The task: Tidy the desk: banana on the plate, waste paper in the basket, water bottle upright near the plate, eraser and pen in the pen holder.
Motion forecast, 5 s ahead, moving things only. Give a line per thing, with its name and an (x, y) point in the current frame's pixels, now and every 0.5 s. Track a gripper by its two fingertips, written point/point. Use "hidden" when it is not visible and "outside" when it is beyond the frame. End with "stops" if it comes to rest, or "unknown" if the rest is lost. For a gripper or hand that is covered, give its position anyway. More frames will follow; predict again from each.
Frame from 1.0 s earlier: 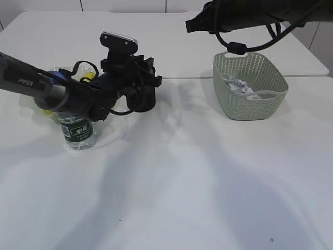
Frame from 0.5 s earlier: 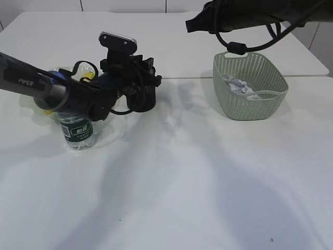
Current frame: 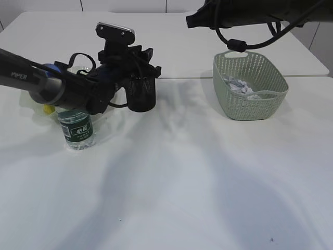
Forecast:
robot's left gripper: (143, 45)/(153, 47) (132, 23)/(138, 24) outside outside outside stops
robot's right gripper: (201, 16)/(201, 16) (203, 8)/(203, 8) outside outside outside outside outside (329, 14)/(329, 14) outside outside outside

